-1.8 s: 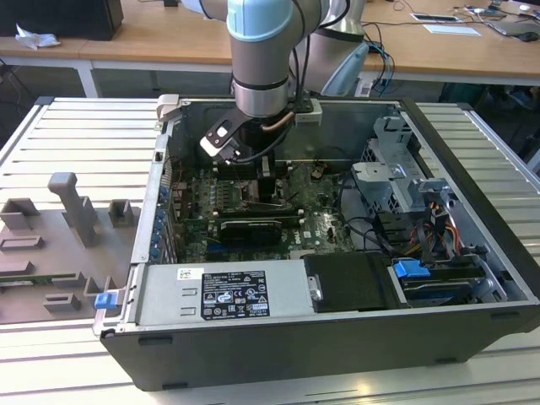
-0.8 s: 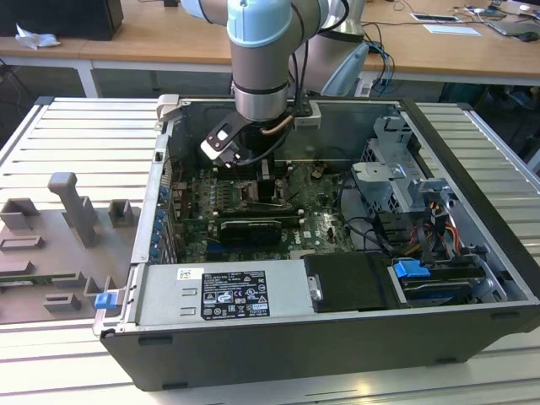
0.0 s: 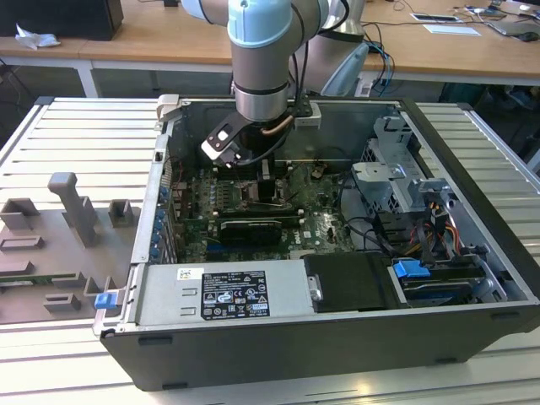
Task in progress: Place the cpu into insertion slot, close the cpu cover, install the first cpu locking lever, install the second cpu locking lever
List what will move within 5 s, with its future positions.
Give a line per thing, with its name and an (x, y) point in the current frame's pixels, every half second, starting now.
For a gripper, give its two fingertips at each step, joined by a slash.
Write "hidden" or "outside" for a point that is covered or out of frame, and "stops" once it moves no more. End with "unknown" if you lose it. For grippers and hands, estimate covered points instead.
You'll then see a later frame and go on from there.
gripper: (266, 204)/(264, 187) (266, 204)/(264, 187) (266, 205)/(263, 185) (266, 204)/(264, 187) (266, 205)/(264, 187) (266, 204)/(264, 185) (266, 202)/(264, 182) (266, 195)/(265, 185) (265, 189)/(265, 189) stops

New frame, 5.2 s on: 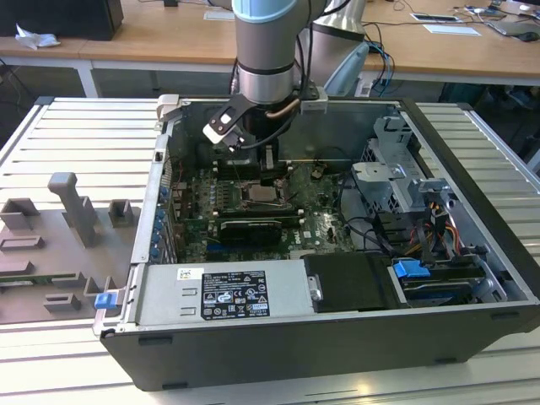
gripper: (268, 186)/(267, 185) (268, 183)/(268, 183) (269, 180)/(269, 180) (270, 178)/(270, 178) (272, 178)/(272, 178) (276, 178)/(276, 178) (278, 175)/(278, 174) (285, 169)/(285, 169) (294, 169)/(294, 169) (299, 169)/(299, 169) (303, 169)/(303, 169)

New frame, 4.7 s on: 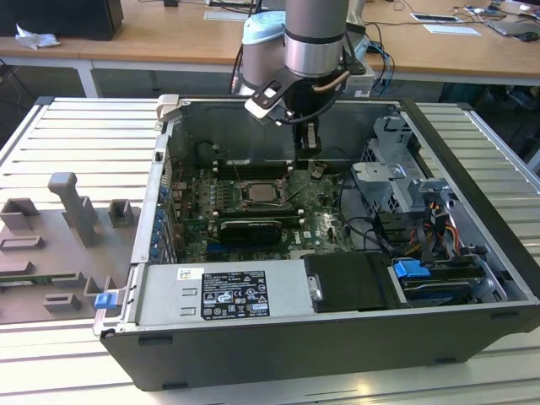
gripper: (301, 169)/(301, 169) (305, 169)/(305, 169) (309, 169)/(309, 169) (313, 169)/(313, 169) (317, 170)/(317, 170) (318, 174)/(318, 174) (313, 175)/(313, 175) (310, 175)/(310, 175) (307, 175)/(306, 175) (303, 175)/(303, 175) (299, 175)/(299, 175)

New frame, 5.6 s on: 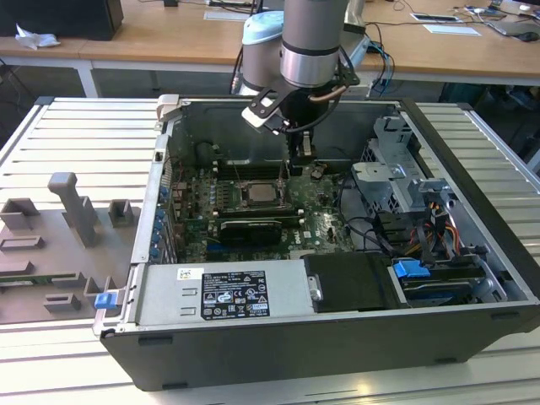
metal CPU socket cover: (282, 179) (279, 179) (270, 185) (263, 192) stops
gripper: (295, 175)/(295, 175) (292, 175)/(292, 175) (286, 176)/(286, 175) (280, 179)/(280, 179) (273, 183)/(273, 183) (266, 186)/(266, 186) (265, 186)/(265, 186) (264, 186)/(264, 186) (264, 185)/(264, 185) (264, 184)/(264, 184) (264, 177)/(264, 177)

